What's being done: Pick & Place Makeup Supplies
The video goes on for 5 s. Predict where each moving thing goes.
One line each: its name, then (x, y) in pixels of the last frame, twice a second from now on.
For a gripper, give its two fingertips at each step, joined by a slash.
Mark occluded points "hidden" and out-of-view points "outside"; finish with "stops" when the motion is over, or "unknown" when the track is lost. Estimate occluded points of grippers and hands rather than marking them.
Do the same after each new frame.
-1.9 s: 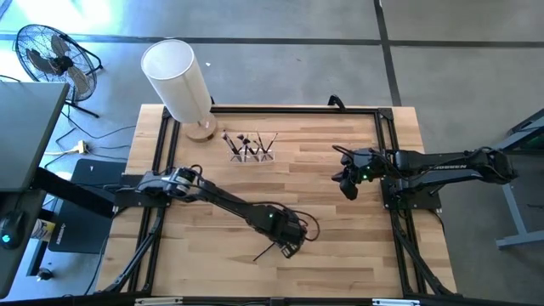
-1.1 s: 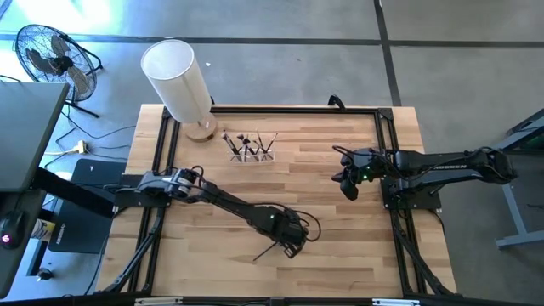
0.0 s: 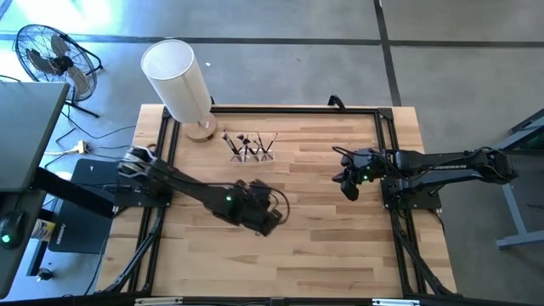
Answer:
thin black makeup brush: (264, 221) (239, 195) (227, 176) (224, 173) (221, 171) hidden hidden hidden hidden (280, 213) (280, 215)
robot's left gripper: (270, 197)/(270, 197) (252, 170)/(252, 170) (253, 152)/(253, 152) (230, 155)/(230, 156) (212, 167)/(217, 172) (212, 176)/(216, 180) (240, 200)/(240, 200) (263, 210)/(263, 210) (271, 210)/(271, 210) (268, 216)/(268, 216) (256, 228)/(256, 228)
robot's right gripper: (333, 180)/(333, 180) (332, 182)/(332, 182) (328, 173)/(328, 173) (330, 163)/(330, 163) (330, 161)/(330, 161) (330, 163)/(330, 163) (330, 171)/(330, 171) (333, 186)/(333, 186) (329, 188)/(329, 187) (304, 203)/(303, 199) (295, 210)/(293, 206)

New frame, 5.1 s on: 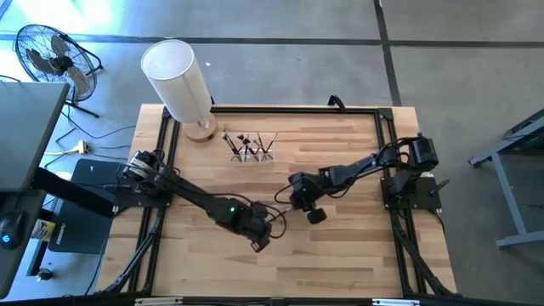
thin black makeup brush: (280, 215) (283, 210) (286, 205) (288, 205) (290, 206) (293, 204) (295, 204) (296, 203) (297, 202) (289, 210) (311, 196)
robot's left gripper: (256, 228)/(256, 228) (264, 223)/(264, 223) (283, 214)/(286, 220) (283, 207)/(286, 215) (281, 203)/(284, 211) (280, 201)/(282, 208) (282, 202)/(284, 210) (287, 204)/(288, 207) (288, 208)/(288, 209) (287, 217)/(287, 217) (318, 201)/(318, 201)
robot's right gripper: (296, 210)/(294, 206) (302, 204)/(302, 204) (312, 200)/(312, 200) (312, 202)/(312, 202) (310, 204)/(310, 204) (310, 204)/(310, 204) (309, 204)/(309, 204) (309, 204)/(309, 204) (309, 204)/(308, 202) (331, 206)/(331, 199) (327, 196)/(324, 191)

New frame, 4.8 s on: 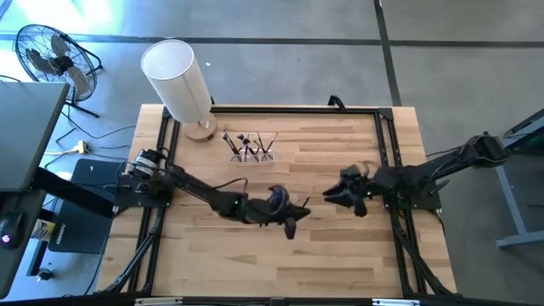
thin black makeup brush: (306, 201) (320, 187) (322, 185) (323, 184) (319, 181) (303, 167) (285, 155) (272, 148) (259, 141) (251, 141) (249, 146)
robot's left gripper: (310, 210)/(310, 210) (326, 195)/(326, 195) (327, 195)/(327, 195) (325, 196)/(327, 199) (310, 184)/(314, 193) (267, 171)/(268, 171) (234, 173)/(234, 173) (222, 178)/(222, 178) (215, 178)/(215, 178) stops
robot's right gripper: (325, 201)/(323, 196) (326, 188)/(323, 182) (323, 183)/(321, 177) (321, 183)/(321, 181) (319, 185)/(319, 184) (302, 168)/(302, 167) (270, 149)/(270, 149) (252, 132)/(253, 131) (252, 129)/(252, 128) (249, 137)/(249, 137) (250, 141)/(251, 138)

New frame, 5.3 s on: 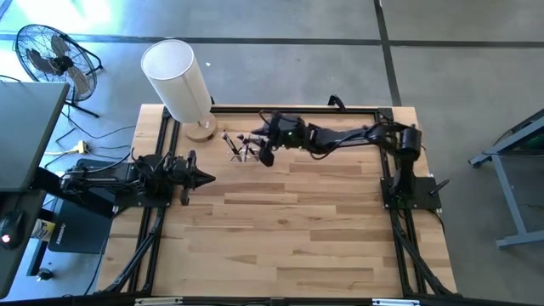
robot's right gripper: (249, 140)/(252, 134) (272, 157)/(272, 156) (322, 187)/(322, 187) (341, 185)/(341, 185) (345, 176)/(345, 176) (349, 175)/(349, 175) (349, 174)/(349, 174) (345, 184)/(345, 184) stops

